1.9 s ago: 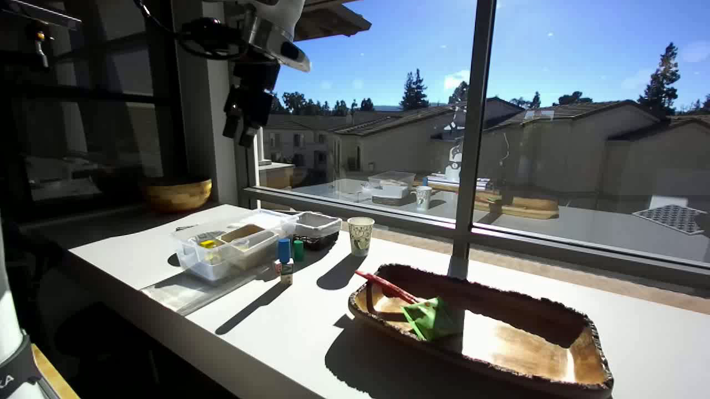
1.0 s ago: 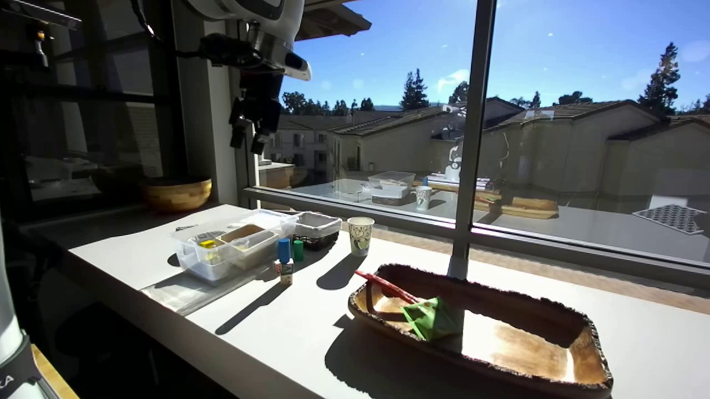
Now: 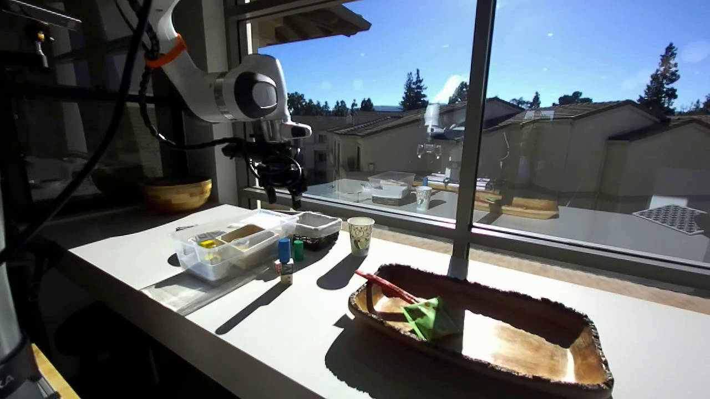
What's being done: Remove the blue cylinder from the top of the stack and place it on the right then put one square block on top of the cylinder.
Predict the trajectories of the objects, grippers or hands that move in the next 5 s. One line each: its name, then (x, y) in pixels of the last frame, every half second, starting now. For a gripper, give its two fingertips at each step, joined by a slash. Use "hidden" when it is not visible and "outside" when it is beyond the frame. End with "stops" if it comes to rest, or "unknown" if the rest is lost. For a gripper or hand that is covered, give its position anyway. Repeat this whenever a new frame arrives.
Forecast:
blue cylinder: (284, 249) (284, 249) (284, 249) (284, 249) (279, 249) (277, 245) (291, 237) (304, 232) (309, 248) (318, 256) (320, 260)
gripper: (297, 207)/(275, 201) (298, 231)/(276, 222) (294, 241)/(273, 230) (291, 245)/(273, 236) (283, 246)/(276, 242) (275, 238)/(269, 234) (284, 217)/(278, 215) (309, 227)/(302, 225) (311, 246)/(304, 243) (322, 254)/(315, 251) (324, 255)/(316, 252)

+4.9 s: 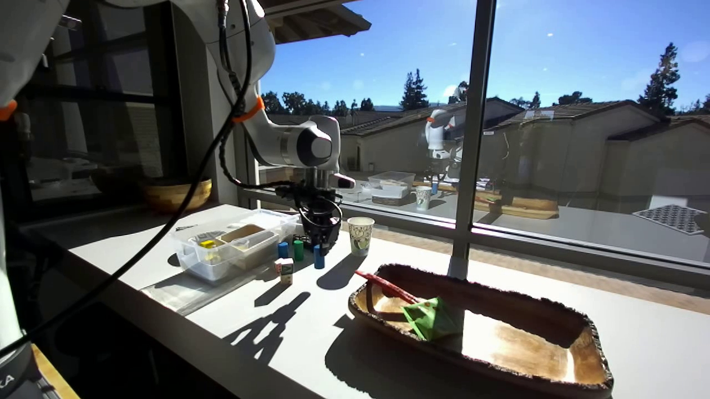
square wooden block: (286, 266) (286, 266) (286, 266) (286, 266) (286, 266) (286, 266) (286, 266) (290, 265) (291, 260) (292, 249) (303, 246)
gripper: (322, 254)/(315, 251) (329, 264)/(321, 261) (335, 263)/(323, 259) (334, 259)/(314, 251) (312, 258)/(300, 247) (293, 262)/(289, 251) (290, 265)/(287, 255) (290, 265)/(289, 261) (294, 261)/(293, 258) (291, 251)/(289, 250) (315, 245)/(311, 245)

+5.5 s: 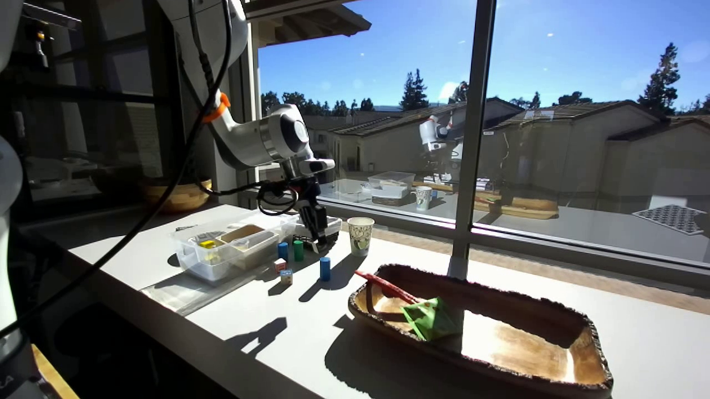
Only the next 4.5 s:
gripper: (323, 242)/(319, 241) (325, 242)/(320, 241) (330, 242)/(323, 241) (329, 242)/(322, 240) (330, 245)/(322, 243) (330, 249)/(322, 247) (330, 251)/(322, 249) (334, 250)/(320, 246) (336, 245)/(315, 240) (328, 234)/(308, 230)

